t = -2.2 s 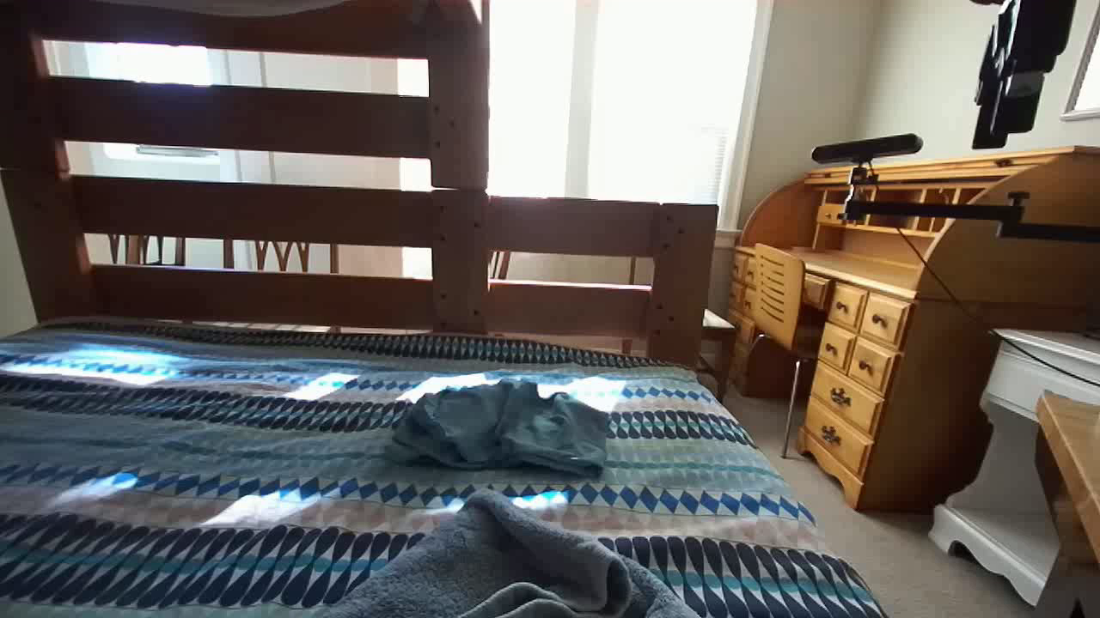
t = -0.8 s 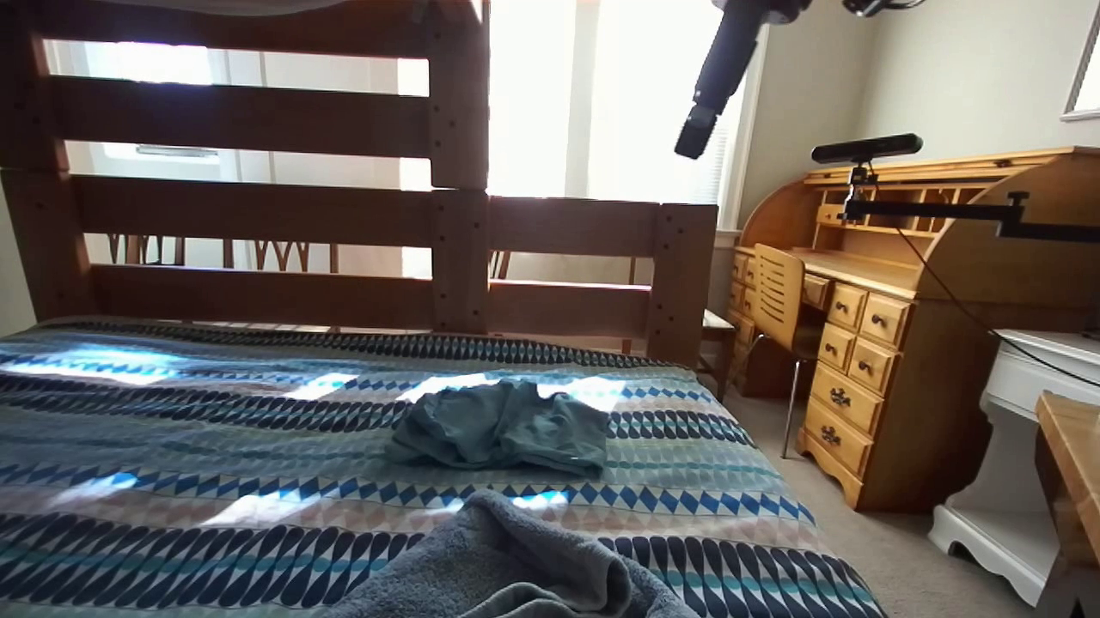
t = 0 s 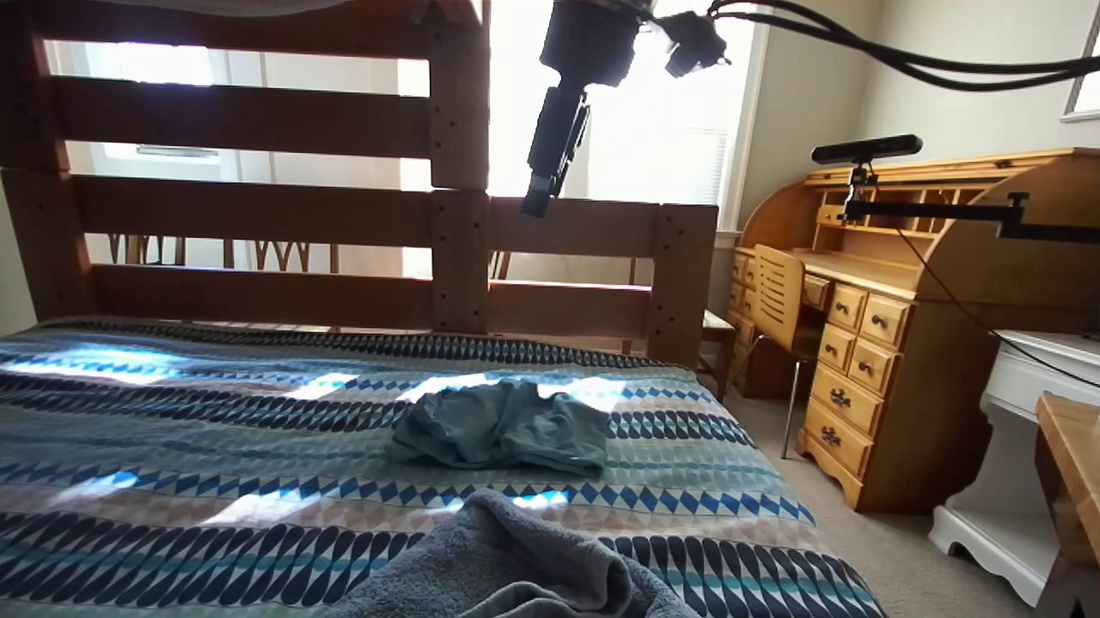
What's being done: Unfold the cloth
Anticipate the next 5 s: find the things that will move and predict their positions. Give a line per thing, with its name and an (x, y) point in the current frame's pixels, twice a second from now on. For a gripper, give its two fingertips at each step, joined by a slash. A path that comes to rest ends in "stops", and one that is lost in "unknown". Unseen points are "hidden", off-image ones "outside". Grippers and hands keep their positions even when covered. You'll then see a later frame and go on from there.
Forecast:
gripper: (548, 194)/(531, 214) (553, 226)/(534, 252) (500, 289)/(479, 316) (469, 327)/(446, 361) (483, 345)/(456, 378) (491, 339)/(459, 363) (501, 363)/(469, 390) (478, 386)/(445, 415) (450, 390)/(416, 419) (434, 404)/(419, 418) (429, 419)/(428, 420)

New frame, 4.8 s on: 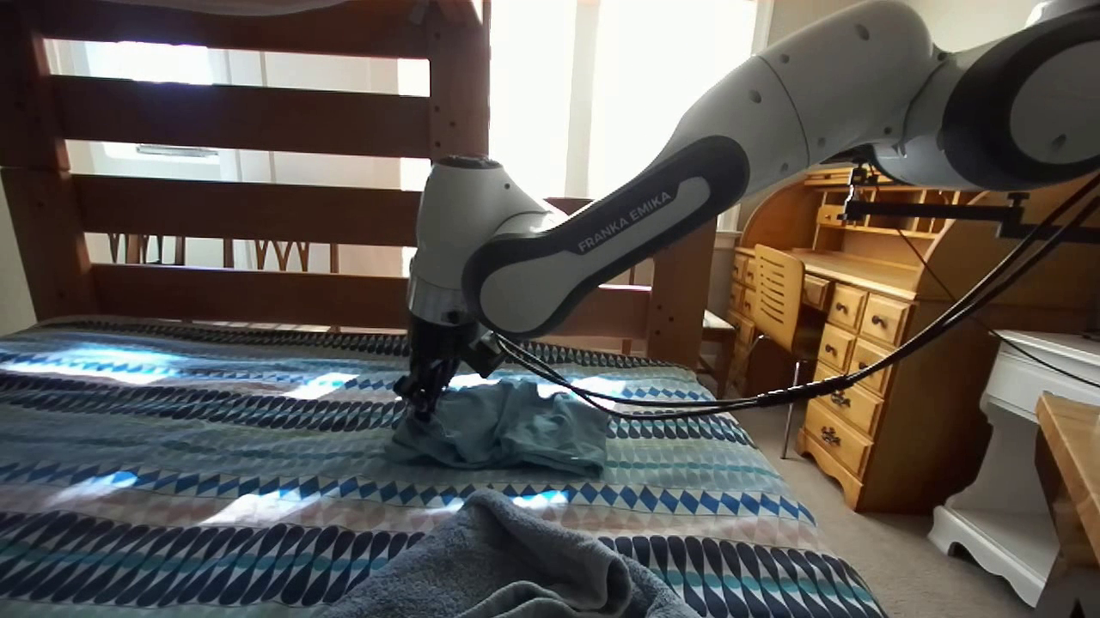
teal cloth: (500, 427) (500, 427) (500, 422) (500, 426) (502, 426) (502, 426) (503, 424) (519, 425) (565, 430) (594, 433) (596, 434)
gripper: (427, 415)/(424, 418) (453, 390)/(451, 391) (500, 360)/(499, 361) (538, 416)/(536, 416) (559, 426)/(558, 427) (561, 426)/(559, 427) (588, 390)/(586, 391) (658, 407)/(656, 407) (734, 420)/(732, 419) (804, 417)/(802, 416) (803, 417)/(801, 416)

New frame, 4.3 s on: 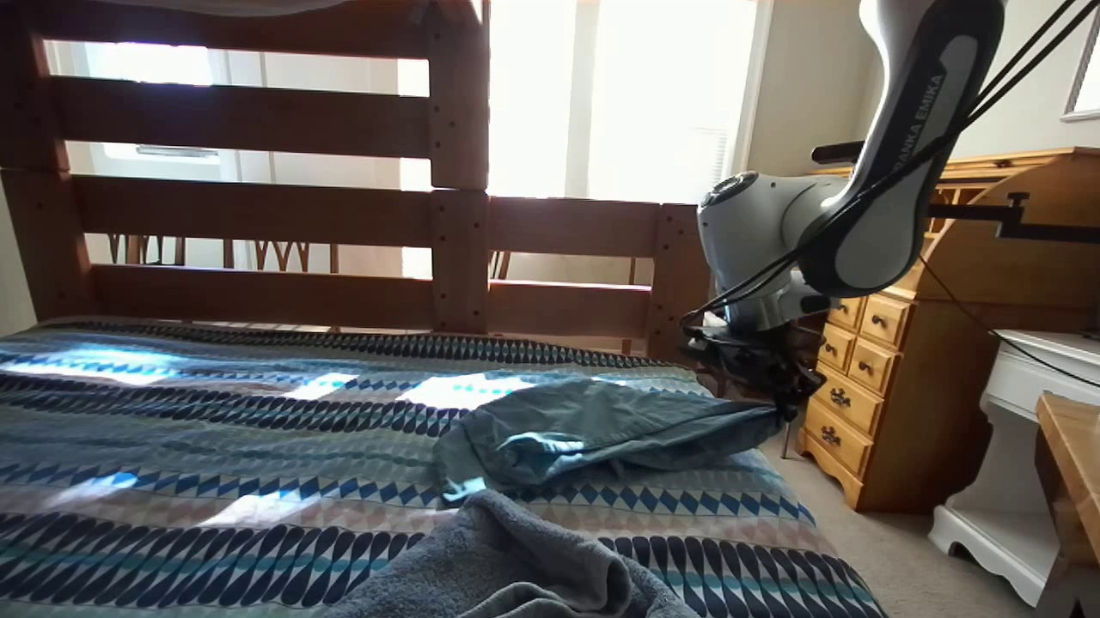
gripper: (787, 418)/(785, 417) (803, 417)/(801, 416) (803, 417)/(801, 416) (803, 417)/(801, 416) (820, 424)/(798, 414) (791, 416)/(741, 391) (722, 385)/(664, 357) (649, 375)/(584, 347) (618, 400)/(550, 378) (605, 407)/(539, 385) (579, 423)/(517, 400)

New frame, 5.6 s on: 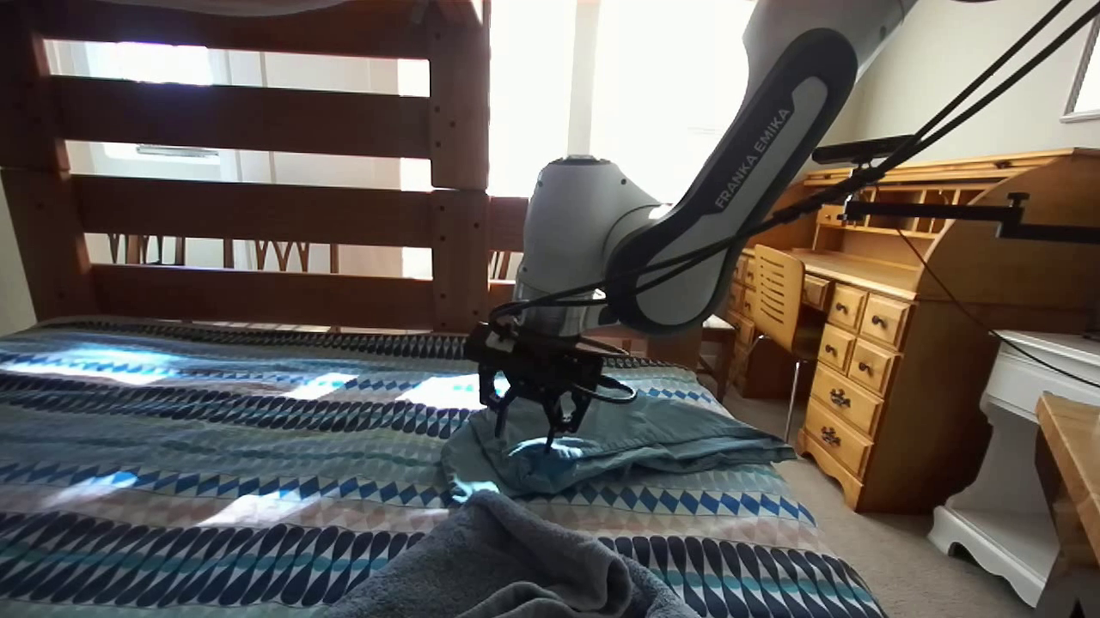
teal cloth: (598, 439) (598, 439) (598, 439) (598, 441) (596, 441) (594, 433) (593, 427) stops
gripper: (547, 449)/(501, 434) (548, 457)/(507, 446) (554, 459)/(514, 450) (545, 471)/(516, 465) (525, 464)/(522, 463) (531, 394)/(529, 393) (542, 346)/(540, 345) (546, 342)/(544, 341) (555, 311)/(553, 310) (549, 310)/(548, 309) (580, 328)/(579, 328)

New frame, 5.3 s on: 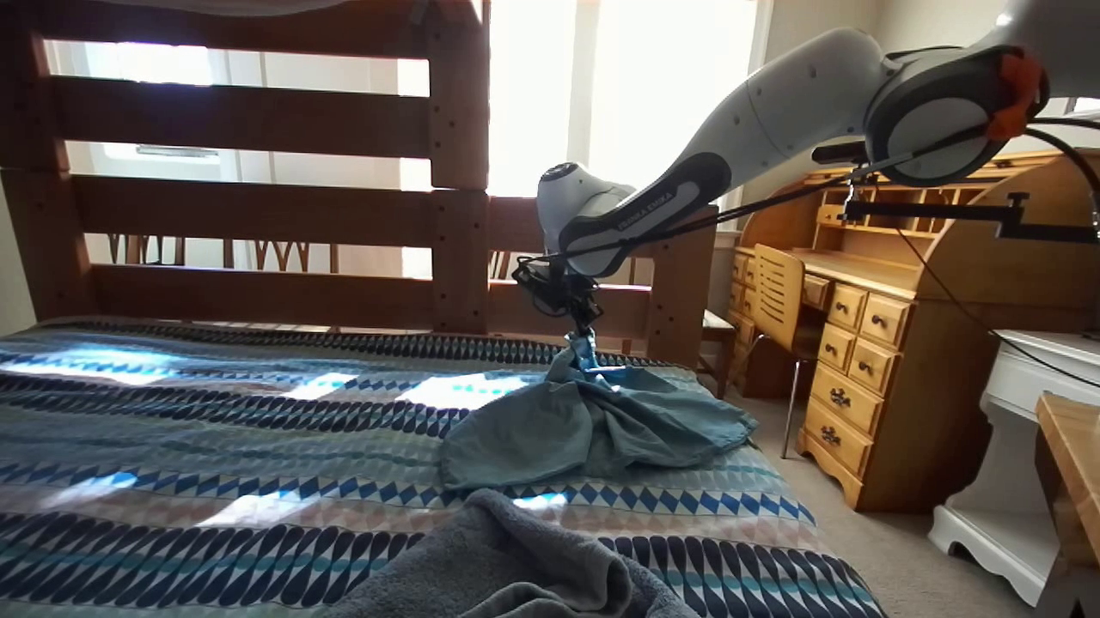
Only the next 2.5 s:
gripper: (586, 333)/(585, 332) (580, 332)/(573, 326) (564, 317)/(540, 301) (565, 301)/(528, 286) (572, 284)/(530, 271) (602, 276)/(555, 266)

